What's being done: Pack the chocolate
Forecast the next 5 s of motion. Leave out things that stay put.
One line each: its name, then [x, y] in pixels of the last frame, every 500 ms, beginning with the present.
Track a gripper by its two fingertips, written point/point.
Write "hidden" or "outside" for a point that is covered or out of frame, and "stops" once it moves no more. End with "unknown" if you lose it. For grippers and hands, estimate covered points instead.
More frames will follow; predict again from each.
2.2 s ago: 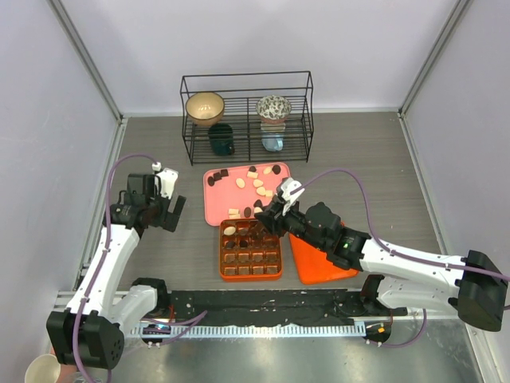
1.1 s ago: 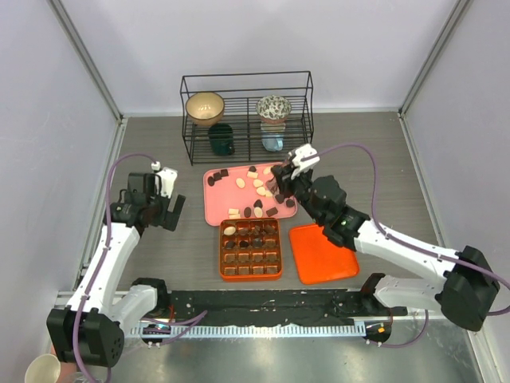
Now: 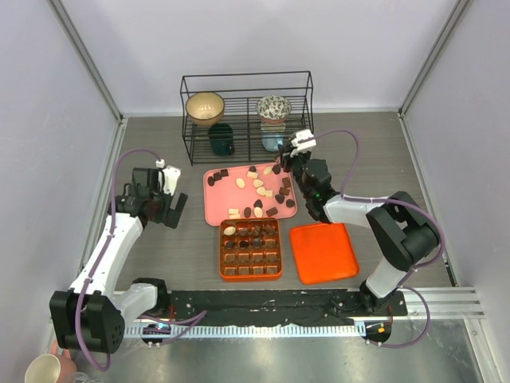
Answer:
metal tongs: [282, 157] [285, 168] [285, 170] [285, 172] [281, 173] [279, 189] [281, 216] [280, 221] [277, 218] [275, 201] [268, 172]
brown square chocolate: [286, 182] [286, 182] [285, 183] [284, 185] [273, 185] [268, 203] [273, 236] [273, 243] stops
robot's right gripper: [281, 144]/[287, 142] [283, 155]/[293, 152] [284, 157]/[294, 154] [284, 160]/[291, 158] [280, 157]/[287, 154] [272, 190]/[278, 185] [271, 216]/[277, 211] [271, 214]/[276, 210] [269, 214]/[277, 207] [264, 194]/[270, 189] [258, 167]/[267, 161]

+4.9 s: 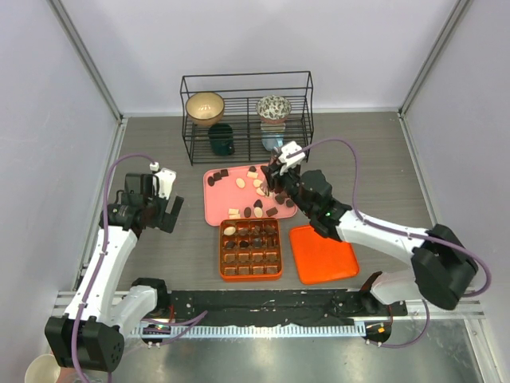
metal tongs: [269, 172] [262, 173] [261, 169] [261, 170] [257, 189] [247, 210] [236, 229] [242, 213] [252, 184] [258, 162] [257, 159]
rounded white chocolate: [261, 191] [262, 191] [263, 191] [262, 191] [248, 209] [239, 231] [232, 252] [230, 258] stops
robot's right gripper: [262, 166]/[269, 162] [254, 168]/[266, 160] [253, 164]/[264, 158] [253, 165]/[260, 160] [250, 169]/[256, 162] [234, 230]/[238, 222] [223, 233]/[227, 225] [222, 229]/[229, 217] [242, 179]/[248, 173] [250, 158]/[260, 151] [248, 156]/[258, 149]

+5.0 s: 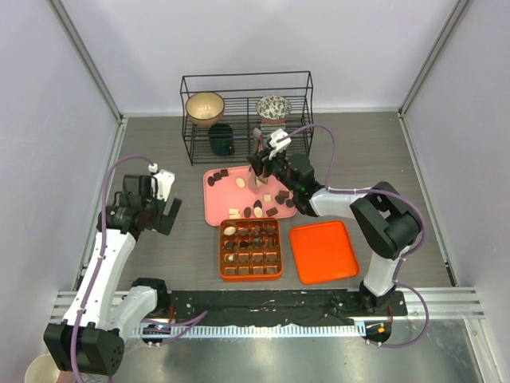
metal tongs: [257, 159] [260, 163] [262, 166] [269, 180] [275, 187] [272, 179] [267, 189] [261, 214] [255, 233] [251, 206] [247, 180]
square white chocolate: [267, 198] [267, 198] [267, 198] [268, 198] [270, 199] [266, 191] [261, 201] [256, 228] [251, 252] [254, 254] [256, 256]
robot's right gripper: [248, 156]/[258, 149] [251, 159]/[260, 153] [254, 163]/[263, 157] [264, 176]/[274, 170] [271, 180]/[280, 175] [270, 177]/[276, 174] [256, 176]/[261, 170] [248, 226]/[252, 220] [243, 233]/[248, 224] [243, 227]/[249, 219] [239, 181]/[244, 176]

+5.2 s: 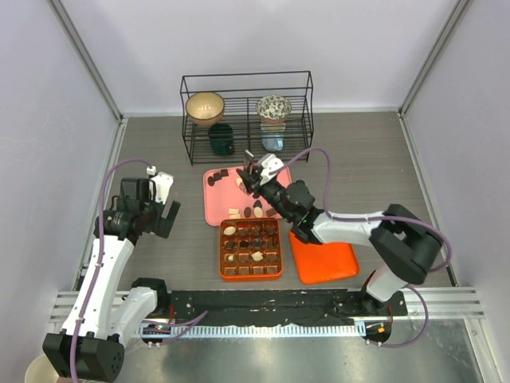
metal tongs: [246, 172] [242, 165] [240, 161] [240, 163] [242, 169] [243, 170] [245, 171] [244, 168] [239, 164] stops
robot's right gripper: [238, 169]/[243, 165] [227, 154]/[238, 147] [229, 153]/[240, 146] [232, 160]/[241, 154] [235, 162]/[241, 158] [236, 165]/[245, 158] [238, 168]/[249, 160] [234, 164]/[245, 157] [228, 160]/[239, 152] [228, 159]/[237, 153] [230, 161]/[235, 157]

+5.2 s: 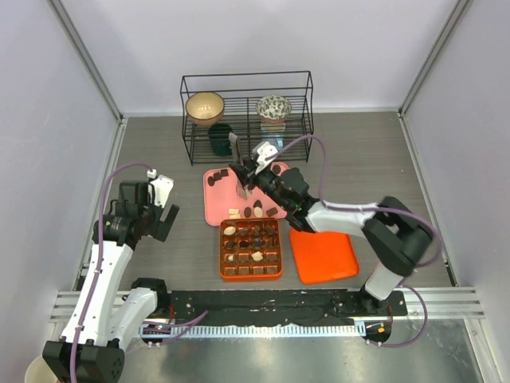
metal tongs: [238, 166] [239, 219] [234, 230] [235, 226] [235, 222] [246, 190] [259, 151] [256, 149] [257, 153] [259, 159] [258, 160]
oval white chocolate: [243, 191] [252, 241] [246, 254] stops
robot's right gripper: [230, 163]/[236, 159] [230, 216]/[234, 209] [224, 229]/[227, 223] [221, 227]/[225, 221] [221, 227]/[227, 217] [231, 194]/[235, 190] [251, 144]/[256, 140] [246, 147]/[258, 140] [248, 148]/[260, 142] [250, 157]/[262, 150] [248, 156]/[259, 151]

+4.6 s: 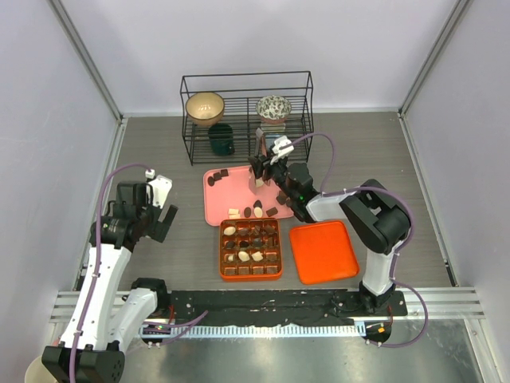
metal tongs: [259, 160] [257, 159] [259, 159] [273, 166] [282, 197] [273, 219] [269, 222] [267, 219] [239, 205] [217, 188] [210, 185]
rounded white chocolate: [258, 183] [259, 183] [261, 185] [272, 191] [280, 224] [277, 247] [273, 253] stops
robot's left gripper: [132, 216]/[161, 228] [131, 216]/[160, 229] [130, 216]/[160, 229] [130, 216]/[160, 229] [133, 215]/[162, 228] [135, 215]/[164, 228] [135, 214]/[164, 227] [135, 213]/[164, 226] [142, 177]/[172, 189] [178, 166]/[204, 182] [181, 161]/[207, 179]
robot's right gripper: [249, 158]/[261, 151] [248, 156]/[259, 151] [248, 154]/[255, 151] [262, 158]/[270, 153] [275, 192]/[281, 184] [262, 219]/[267, 212] [257, 221]/[263, 212] [258, 220]/[262, 213] [233, 206]/[236, 201] [205, 188]/[207, 183] [204, 188]/[206, 184]

